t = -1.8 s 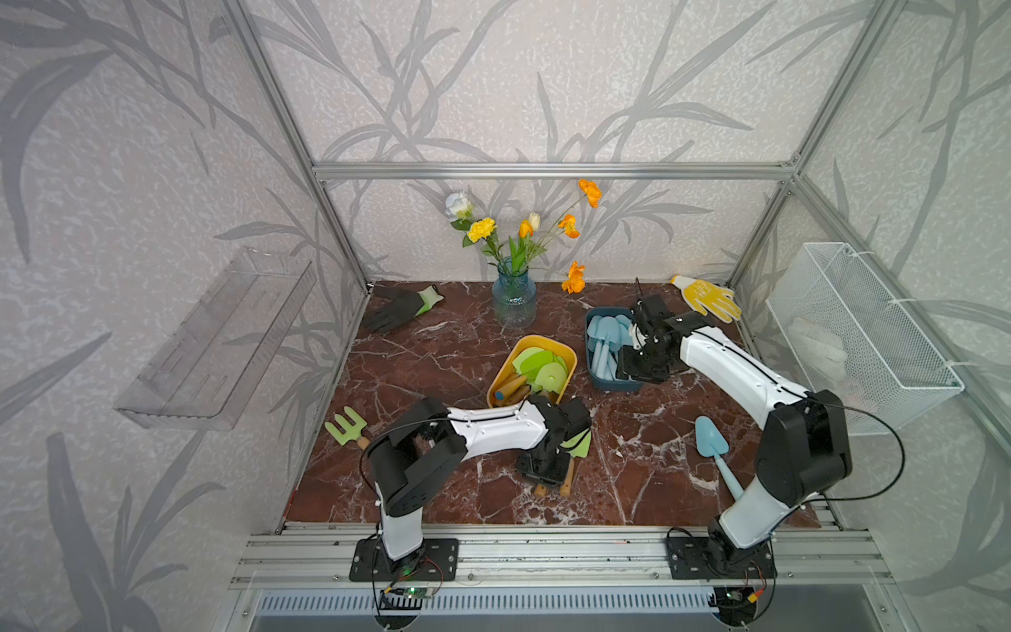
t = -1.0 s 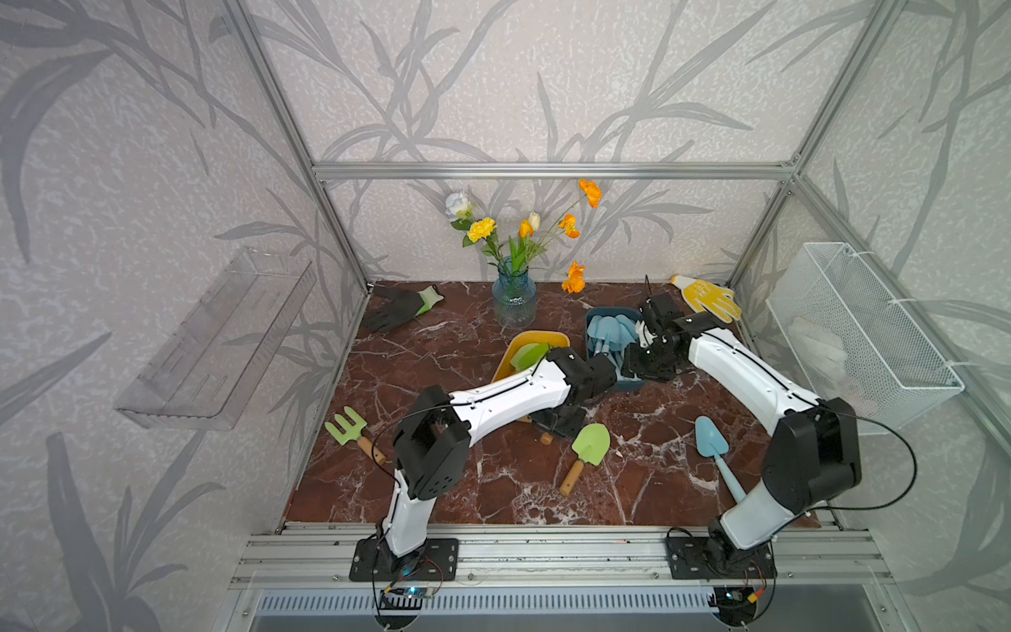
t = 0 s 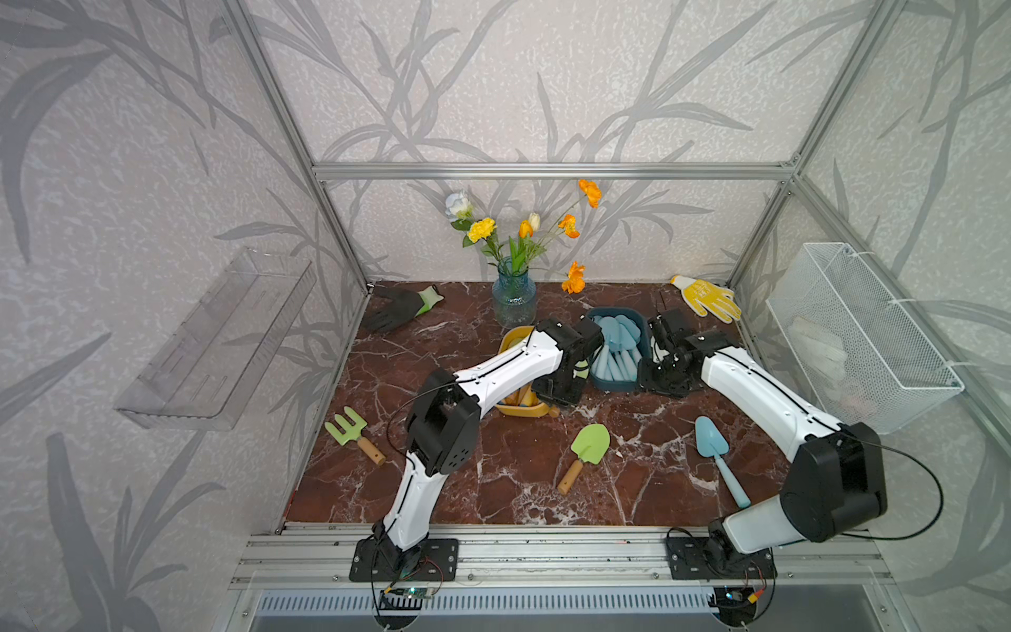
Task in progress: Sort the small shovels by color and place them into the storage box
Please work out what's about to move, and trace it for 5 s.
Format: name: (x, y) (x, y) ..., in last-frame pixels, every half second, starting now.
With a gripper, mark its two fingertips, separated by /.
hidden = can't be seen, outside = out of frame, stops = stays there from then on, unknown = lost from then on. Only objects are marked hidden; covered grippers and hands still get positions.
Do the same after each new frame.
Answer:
green shovel with wooden handle: (570, 384) (577, 379) (554, 373) (547, 374) (542, 367) (539, 364) (546, 368) stops
light blue shovel: (719, 457) (719, 457) (719, 457) (719, 457) (719, 457) (719, 457) (719, 457) (717, 457) (713, 452) (696, 414) (635, 335)
robot's left gripper: (556, 405)/(563, 407) (566, 404)/(574, 406) (561, 387)/(568, 388) (528, 378)/(540, 377) (505, 368)/(534, 366) (501, 366)/(515, 364) (511, 383)/(525, 381) (514, 370)/(533, 367) (514, 366)/(533, 362) (512, 372)/(531, 368) (508, 372)/(531, 371)
robot's right gripper: (636, 384)/(656, 389) (642, 386)/(662, 391) (645, 391)/(664, 395) (645, 392)/(665, 397) (644, 394)/(664, 398) (641, 395)/(661, 400) (669, 408)/(694, 418) (722, 463)/(751, 488) (699, 474)/(717, 491) (681, 425)/(689, 431) (624, 350)/(632, 352)

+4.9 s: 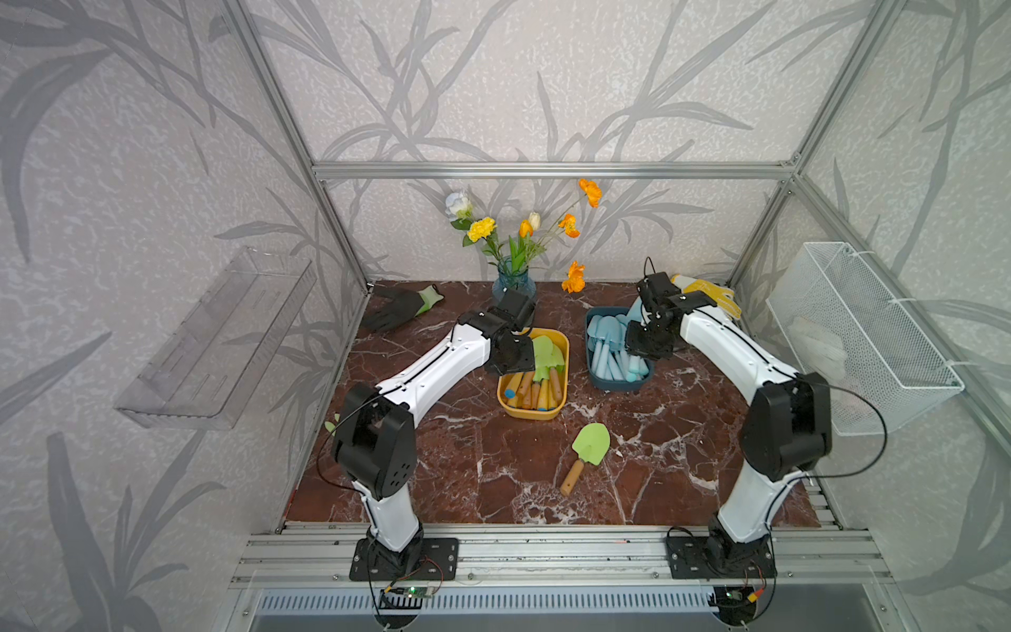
green shovel with wooden handle: (584, 457) (584, 457) (584, 457) (584, 456) (583, 451) (559, 384) (548, 372) stops
robot's left gripper: (508, 368)/(530, 365) (534, 399)/(557, 406) (559, 433)/(581, 446) (562, 467)/(585, 482) (565, 473)/(570, 477) (551, 410)/(557, 412) (539, 391)/(550, 393) (525, 368)/(550, 372) (382, 354)/(421, 338) (369, 384)/(406, 370) (370, 382)/(408, 366)
robot's right gripper: (630, 350)/(638, 353) (612, 355)/(621, 358) (615, 352)/(633, 357) (627, 381)/(645, 385) (630, 375)/(648, 380) (631, 373)/(649, 378) (633, 373)/(652, 379) (650, 387)/(670, 393) (702, 388)/(738, 397) (671, 374)/(710, 378) (656, 369)/(694, 368)

